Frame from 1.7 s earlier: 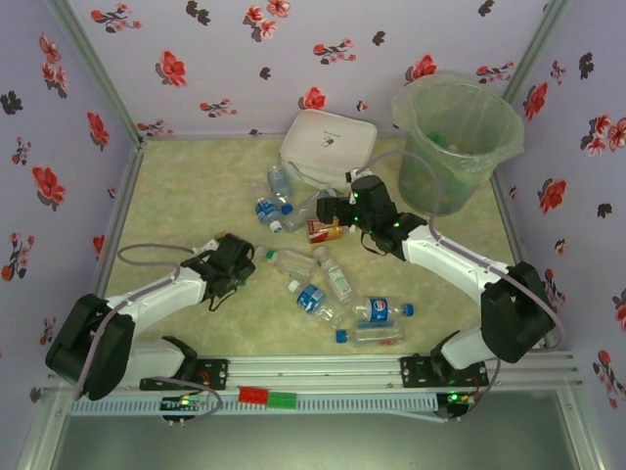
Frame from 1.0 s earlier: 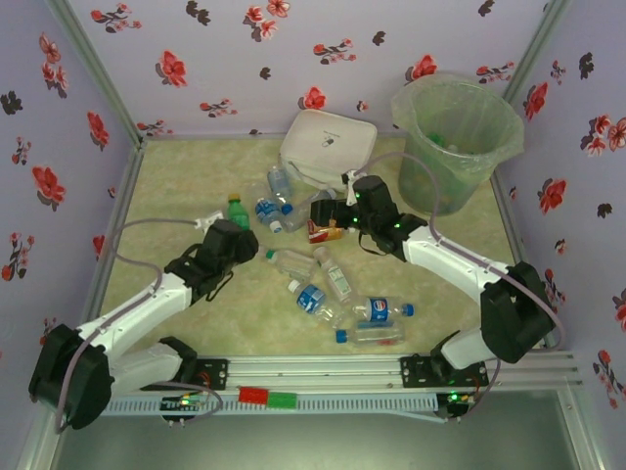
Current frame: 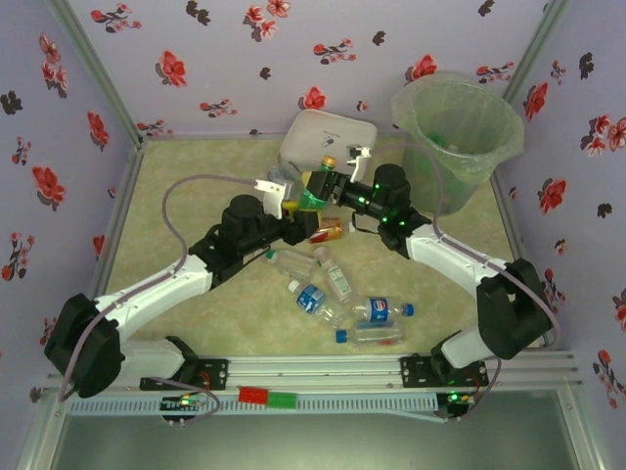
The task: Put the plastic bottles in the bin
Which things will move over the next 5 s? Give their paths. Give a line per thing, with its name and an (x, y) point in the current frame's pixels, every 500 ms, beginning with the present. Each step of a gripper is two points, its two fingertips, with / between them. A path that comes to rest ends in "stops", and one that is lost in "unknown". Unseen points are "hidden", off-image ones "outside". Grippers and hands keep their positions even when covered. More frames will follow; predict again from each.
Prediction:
green bottle with orange cap: (315, 192) (355, 158) (395, 123) (417, 130) (435, 135) hidden (445, 153) stops
Pepsi bottle with blue cap: (381, 309) (381, 309) (381, 309) (381, 309) (381, 309) (381, 309) (381, 309) (381, 309) (378, 307) (375, 302) (375, 293)
robot's left gripper: (304, 206)/(320, 212) (301, 204)/(328, 215) (244, 213)/(276, 211) (238, 229)/(269, 222) (246, 228)/(276, 222) (251, 225)/(282, 221) (252, 222)/(283, 221) (252, 226)/(283, 225) (249, 228)/(280, 226) stops
robot's right gripper: (305, 175)/(318, 177) (311, 177)/(321, 178) (385, 104)/(405, 108) (448, 78)/(471, 84) (436, 115)/(467, 121) (433, 98)/(475, 108) (361, 222)/(401, 223) (387, 289)/(421, 309) (372, 289)/(395, 316) (364, 279)/(384, 306) (367, 283)/(379, 299)

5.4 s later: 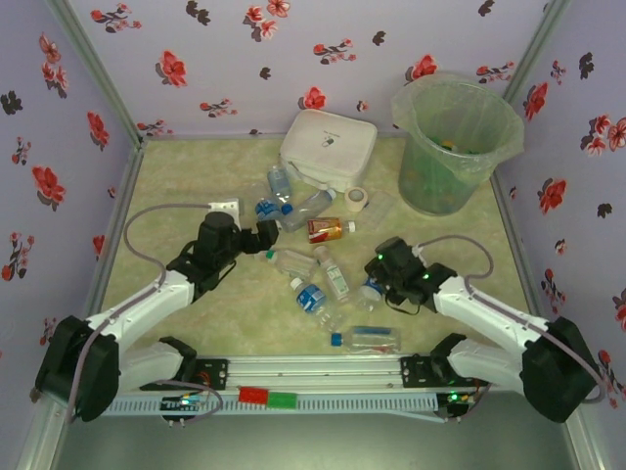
Pepsi bottle with blue cap: (375, 286) (409, 175) (451, 116) (452, 131) (445, 147) hidden hidden hidden hidden hidden hidden
blue-capped bottle with red flower label: (368, 340) (368, 340) (368, 340) (368, 340) (368, 340) (368, 340) (368, 340) (368, 340) (368, 340) (368, 338) (365, 323)
robot's left gripper: (241, 226)/(272, 223) (227, 231)/(257, 224) (225, 233)/(255, 224) (227, 234)/(257, 226) (239, 221)/(269, 215) (273, 219)/(303, 224) (299, 249)/(325, 268) (331, 294)/(349, 323) (359, 310)/(369, 342) (358, 319)/(365, 350) (362, 324)/(365, 342)
robot's right gripper: (373, 270)/(385, 284) (395, 160)/(412, 170) (455, 90)/(474, 100) (455, 110)/(475, 120) (448, 102)/(481, 120) (401, 138)/(438, 150) (384, 230)/(417, 241) (393, 232)/(426, 245) (410, 227)/(442, 242) (410, 226)/(443, 242) (414, 223)/(447, 238)

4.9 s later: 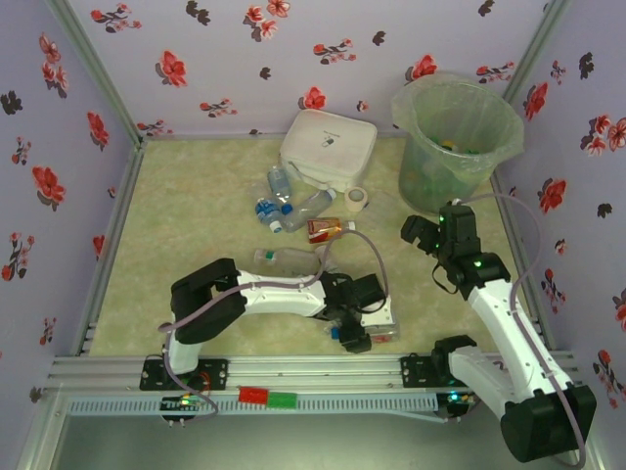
blue-capped bottle with red flower label: (367, 332) (358, 286) (350, 241) (336, 209) (340, 211) (341, 215) (360, 201) (454, 115) (465, 114) (456, 126) (450, 136)
blue-label bottle with white cap: (315, 305) (309, 301) (302, 298) (301, 302) (307, 296) stops
robot's left gripper: (361, 323)/(365, 344) (364, 309)/(368, 327) (348, 241)/(360, 252) (334, 212)/(347, 218) (340, 213)/(352, 219) (341, 217)/(353, 224) (320, 215)/(345, 226) (256, 218)/(287, 217) (239, 229)/(269, 222) (238, 230)/(269, 224) (221, 234)/(249, 221)
robot's right gripper: (413, 225)/(446, 240) (417, 214)/(450, 231) (410, 179)/(441, 191) (370, 188)/(391, 189) (343, 194)/(363, 193) (334, 196)/(346, 196) (351, 181)/(366, 182) (452, 91)/(469, 99) (466, 90)/(482, 101) (461, 87)/(490, 108) (403, 93)/(435, 103)

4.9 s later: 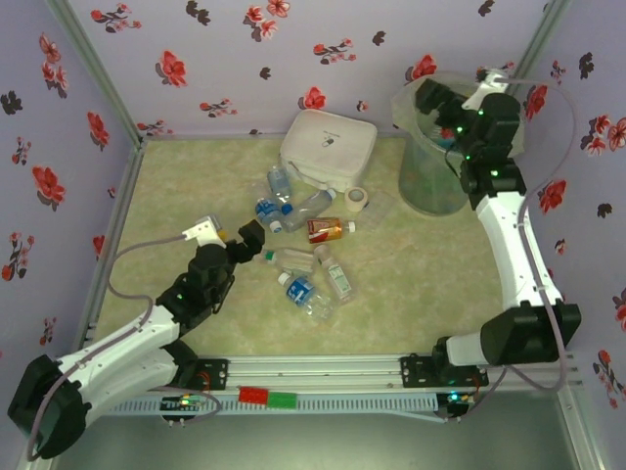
clear bottle with white label: (335, 274) (335, 274) (335, 274) (336, 274) (339, 272) (334, 247) (377, 147) (449, 88) (462, 98) (437, 118) (437, 118)
robot's left gripper: (225, 232)/(254, 220) (204, 242)/(227, 223) (205, 248)/(227, 228) (209, 248)/(232, 228) (208, 247)/(231, 227) (208, 247)/(231, 227) (213, 242)/(238, 225) (226, 241)/(253, 228) (231, 243)/(258, 231) (231, 242)/(258, 231) (212, 232)/(238, 217)
robot's right gripper: (428, 82)/(460, 96) (324, 199)/(353, 195) (324, 262)/(347, 255) (326, 279)/(359, 267) (333, 282)/(352, 276) (327, 268)/(344, 263) (346, 165)/(365, 162) (441, 97)/(460, 103) (451, 106)/(472, 118) (451, 91)/(482, 108) (346, 159)/(381, 157)

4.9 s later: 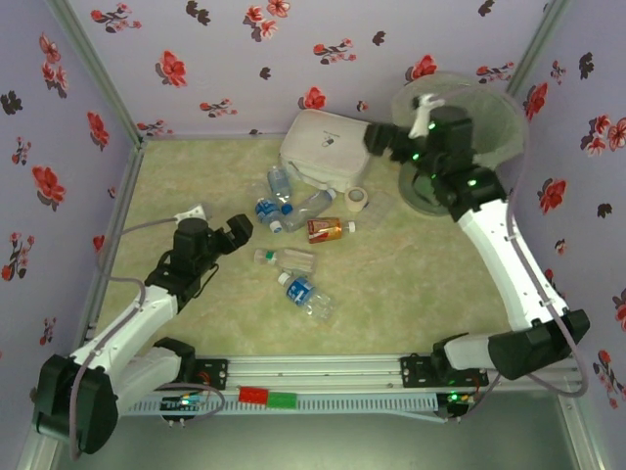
blue-label bottle with white cap: (307, 296) (307, 296) (307, 296) (306, 296) (302, 292) (307, 244) (391, 139) (457, 103) (473, 111) hidden (477, 152)
robot's left gripper: (219, 234)/(245, 219) (199, 237)/(223, 218) (199, 241)/(223, 222) (200, 242)/(224, 223) (200, 242)/(224, 223) (209, 239)/(232, 221) (237, 221)/(262, 210) (242, 220)/(269, 213) (243, 218)/(270, 211) (251, 213)/(278, 207) (274, 228)/(300, 227)
robot's right gripper: (373, 128)/(409, 132) (292, 263)/(322, 243) (299, 312)/(322, 286) (309, 313)/(326, 292) (310, 310)/(323, 295) (300, 260)/(316, 250) (369, 145)/(389, 143) (457, 103)/(476, 110) (455, 107)/(489, 124) (419, 111)/(455, 123) (338, 200)/(368, 203)

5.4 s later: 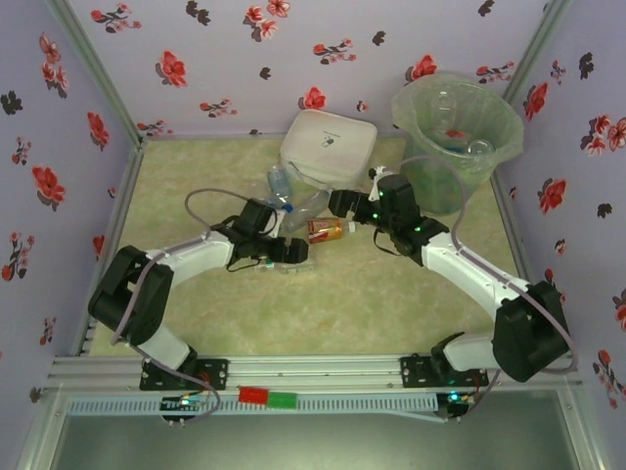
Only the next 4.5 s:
clear bottle with white label: (441, 111) (441, 111) (445, 111) (456, 113) (463, 114) (463, 114) (463, 114) hidden hidden hidden
clear square bottle with green neck: (288, 263) (290, 266) (291, 261) (290, 247) (293, 232) (302, 217) (304, 215) (369, 142) (449, 85) (450, 108)
robot's left gripper: (277, 251)/(305, 253) (275, 274)/(305, 282) (280, 266)/(308, 275) (279, 266)/(295, 271) (292, 224)/(307, 229) (305, 216)/(318, 224) (298, 212)/(324, 226) (264, 210)/(294, 212) (262, 222)/(289, 217) (268, 222)/(294, 218)
robot's right gripper: (334, 197)/(363, 202) (331, 197)/(359, 203) (333, 196)/(361, 202) (333, 194)/(360, 200) (305, 194)/(325, 195) (297, 197)/(312, 196) (300, 196)/(311, 194) (358, 130)/(373, 132) (456, 56)/(480, 61) (448, 89)/(467, 95)

